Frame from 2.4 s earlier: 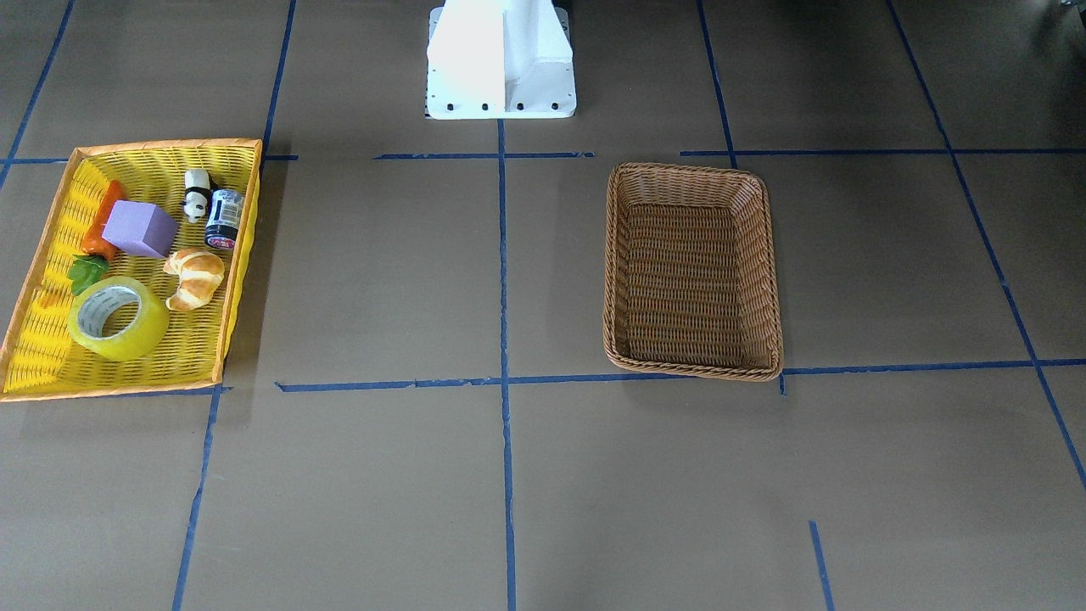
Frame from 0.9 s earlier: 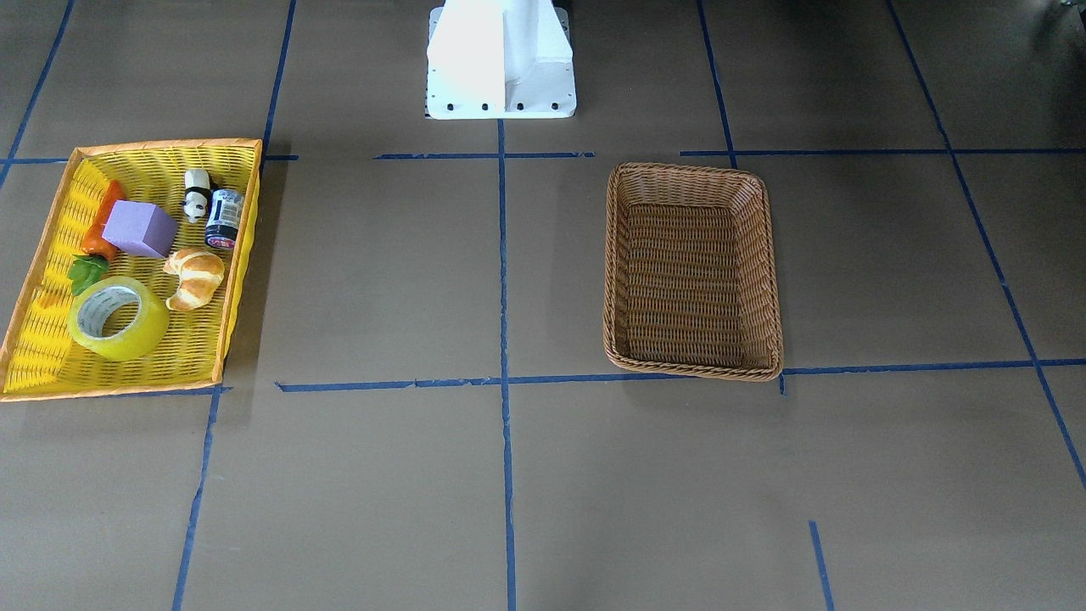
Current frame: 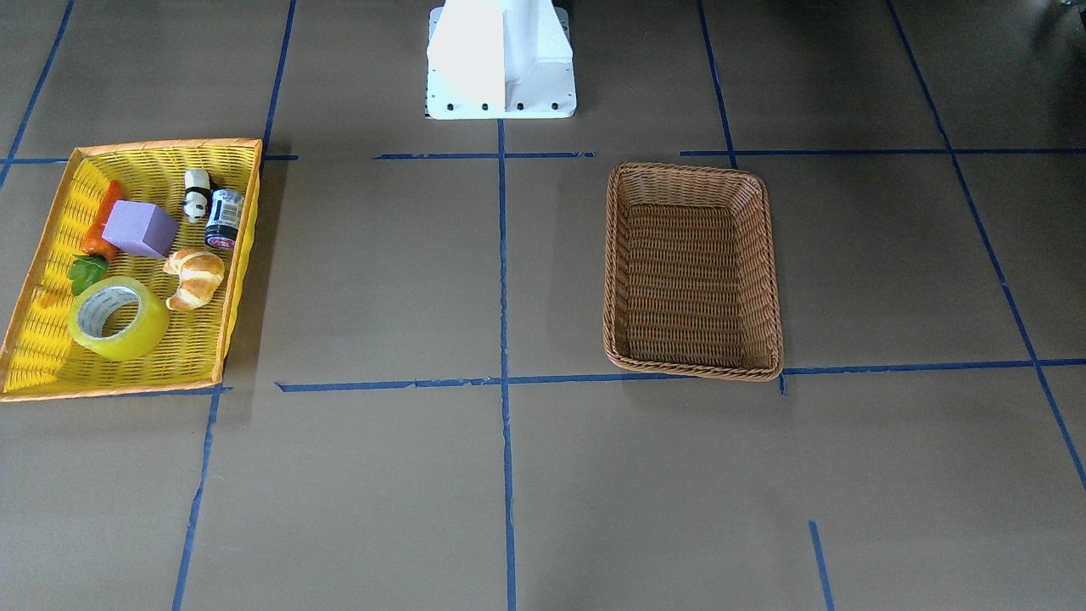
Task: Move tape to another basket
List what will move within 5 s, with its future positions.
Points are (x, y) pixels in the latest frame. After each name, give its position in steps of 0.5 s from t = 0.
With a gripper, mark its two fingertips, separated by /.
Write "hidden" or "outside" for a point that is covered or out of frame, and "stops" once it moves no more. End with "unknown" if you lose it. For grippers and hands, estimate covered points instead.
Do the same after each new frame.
yellow tape roll: (119, 319) (119, 319) (119, 319) (119, 319) (119, 319) (119, 319) (124, 309) (130, 298) (136, 288) (211, 263) (285, 230)
robot's left gripper: outside outside outside outside outside outside outside outside outside outside (1066, 211)/(1026, 203)
robot's right gripper: outside outside (96, 291)/(28, 305) (128, 312)/(64, 325) (126, 314)/(62, 326) (121, 318)/(64, 328) (103, 324)/(90, 326) (81, 317)/(67, 319) (107, 298)/(95, 301) (207, 273)/(197, 275) (289, 244)/(282, 247)

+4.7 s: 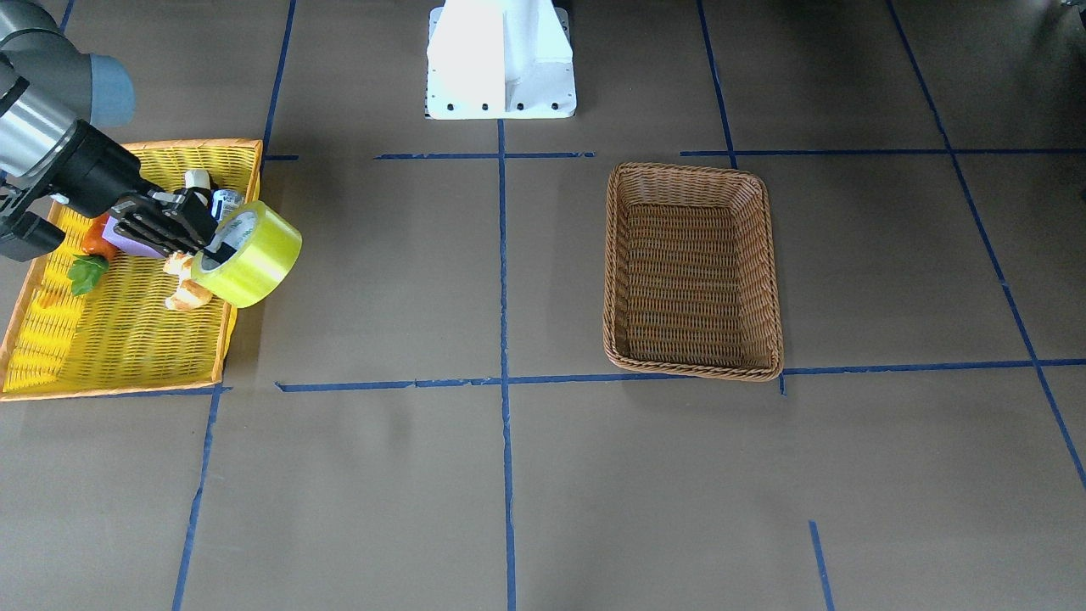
yellow tape roll: (246, 253) (307, 218) (367, 183) (408, 135) (448, 77) (486, 25) (492, 12) (497, 7) (501, 5) stops
robot's left gripper: outside/(1084, 202) (1023, 211)/(988, 204) (929, 204)/(903, 193) (805, 185)/(795, 169) (722, 138)/(731, 113) (626, 75)/(640, 44) (564, 31)/outside (531, 5)/outside outside outside outside
robot's right gripper: (238, 262)/(229, 264) (315, 231)/(309, 234) (370, 196)/(366, 200) (404, 152)/(401, 158) (454, 97)/(451, 103) (483, 36)/(481, 44) (489, 18)/(486, 27) (492, 16)/(489, 24) (496, 12)/(493, 20) stops

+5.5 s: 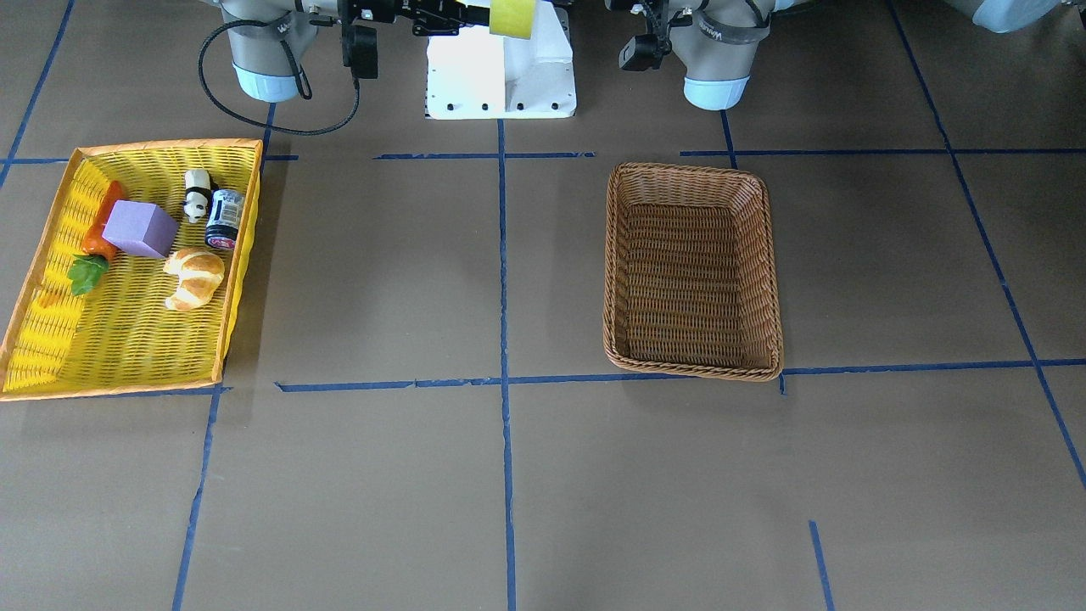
yellow tape roll: (512, 3) (544, 24) (575, 44) (606, 74) (639, 152) (660, 181) (681, 211) (697, 238) (697, 258) (686, 263) (682, 265)
robot's left gripper: outside outside outside (577, 71)/(575, 64) (606, 149)/(599, 145) (650, 183)/(639, 181) (664, 210)/(652, 209) (667, 243)/(655, 242) (667, 265)/(655, 264) (681, 265)/(640, 261) (729, 260)/(667, 254)
robot's right gripper: outside/(493, 16) outside/(482, 24) outside/(473, 38) (418, 91)/(397, 129) (322, 226)/(272, 250) (181, 293)/(105, 312) (24, 286)/outside outside outside outside outside

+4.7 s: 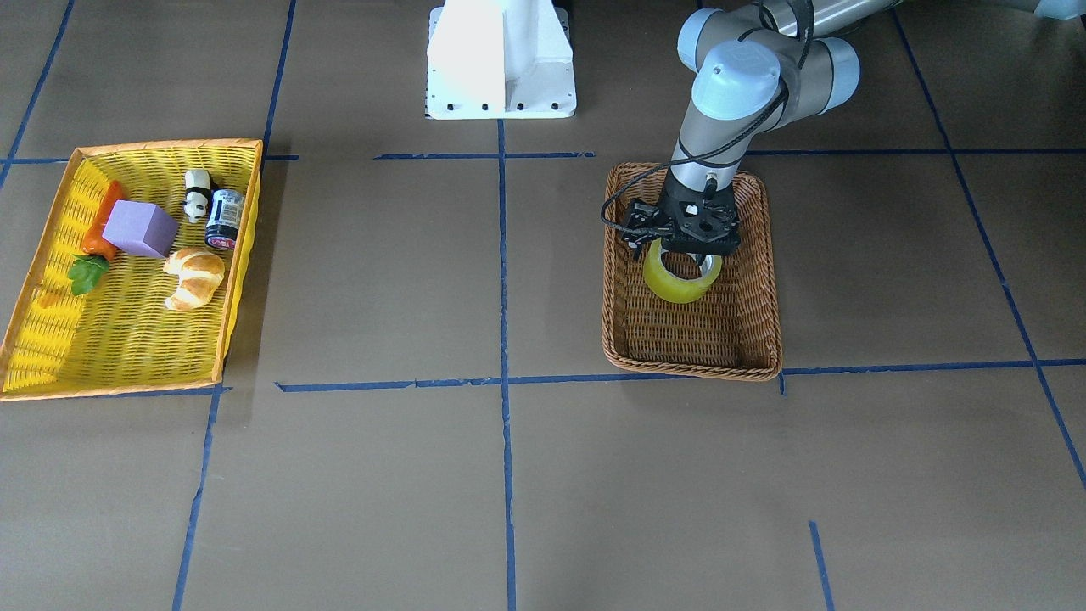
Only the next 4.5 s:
robot's left gripper: (691, 262)/(639, 258) (768, 262)/(704, 254) (922, 270)/(853, 259) outside/(1018, 235) outside outside outside stops

